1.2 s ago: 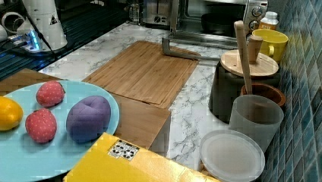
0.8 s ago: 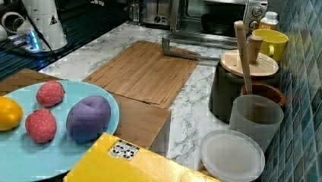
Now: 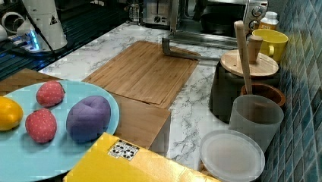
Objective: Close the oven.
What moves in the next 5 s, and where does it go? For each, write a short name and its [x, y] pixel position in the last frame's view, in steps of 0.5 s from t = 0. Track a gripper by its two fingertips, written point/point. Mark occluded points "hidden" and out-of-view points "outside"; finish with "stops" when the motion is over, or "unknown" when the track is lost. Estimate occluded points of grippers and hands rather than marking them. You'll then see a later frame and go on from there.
robot gripper: [195, 20]/[199, 21] [197, 27]/[201, 28] [199, 34]/[204, 35] [200, 43]/[205, 44] [191, 58]/[196, 58] [191, 58]/[196, 59] [195, 50]/[201, 51] [196, 48]/[203, 48] [193, 50]/[202, 49] [191, 51]/[201, 50] [192, 46]/[200, 46]

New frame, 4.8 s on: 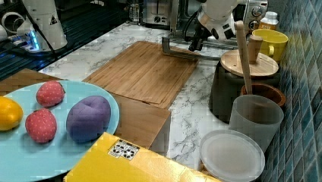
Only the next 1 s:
toaster oven door: [202, 45] [204, 38] [205, 31]
robot gripper: [191, 50]/[199, 50] [193, 41]/[201, 40] [195, 31]/[202, 30]

